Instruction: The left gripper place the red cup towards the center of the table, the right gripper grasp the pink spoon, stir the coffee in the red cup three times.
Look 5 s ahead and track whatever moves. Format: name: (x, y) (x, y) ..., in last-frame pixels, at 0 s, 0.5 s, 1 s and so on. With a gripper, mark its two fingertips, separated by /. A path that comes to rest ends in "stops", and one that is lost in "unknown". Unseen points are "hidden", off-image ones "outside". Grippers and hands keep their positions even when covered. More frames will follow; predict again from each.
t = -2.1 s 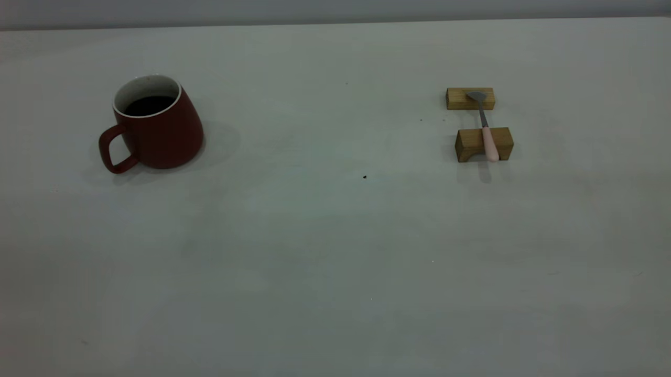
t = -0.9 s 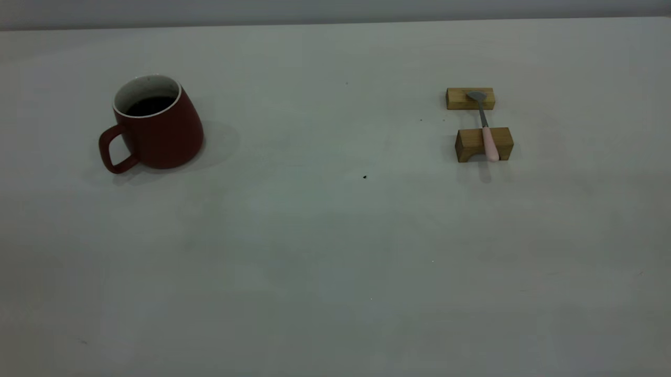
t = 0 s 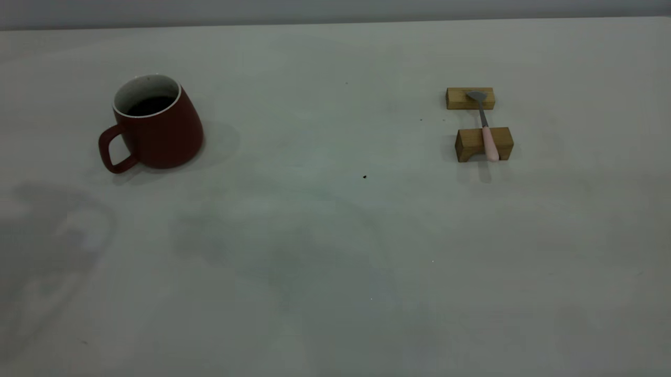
red cup: (155, 123) (155, 123) (155, 123) (155, 123) (170, 121) (210, 121) (259, 123) (306, 121) stops
robot's left gripper: outside (25, 90)/(70, 110) (82, 123)/(115, 143) (103, 138)/(120, 149) (113, 138)/(124, 145) (162, 136)/(173, 145) (215, 139)/(225, 148) (265, 139)/(274, 149) (256, 136)/(283, 165) outside/(247, 2) outside

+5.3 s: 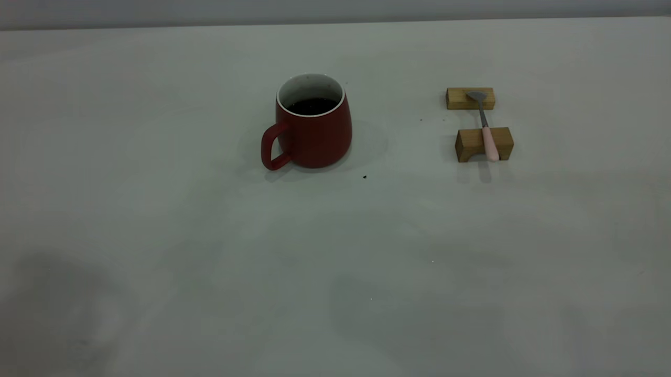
robot's right gripper: outside outside outside outside outside outside outside (539, 61)/(590, 50) (479, 131)/(520, 121) (468, 148)/(509, 141) (480, 165)/(512, 160)

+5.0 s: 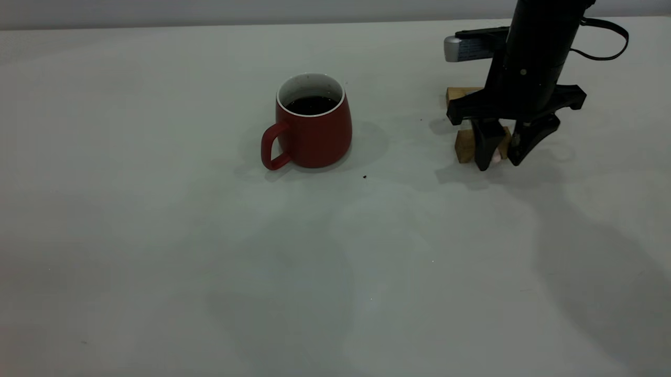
pink-handled spoon: (484, 127) (475, 67) (397, 20) (294, 24) (278, 64) (299, 83) (306, 80) (314, 86) (295, 80) (292, 71) (298, 84)
robot's right gripper: (480, 165)/(512, 160) (504, 138)/(514, 136) (343, 5)/(354, 15) outside (242, 19)/(240, 28) (261, 26)/(260, 35) (268, 48)/(266, 55) (294, 47)/(294, 55) (265, 41)/(263, 47) (267, 31)/(265, 38) (280, 33)/(280, 42)

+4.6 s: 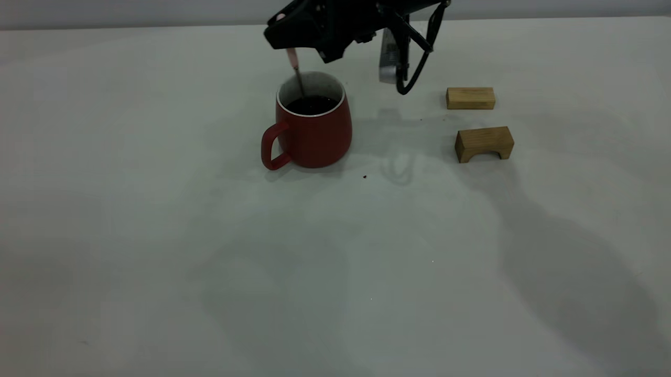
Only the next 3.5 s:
pink-handled spoon: (297, 70) (299, 89) (300, 108) stops
robot's right gripper: (275, 30)/(273, 37) (278, 30)/(277, 46) outside/(289, 45) outside outside outside outside outside

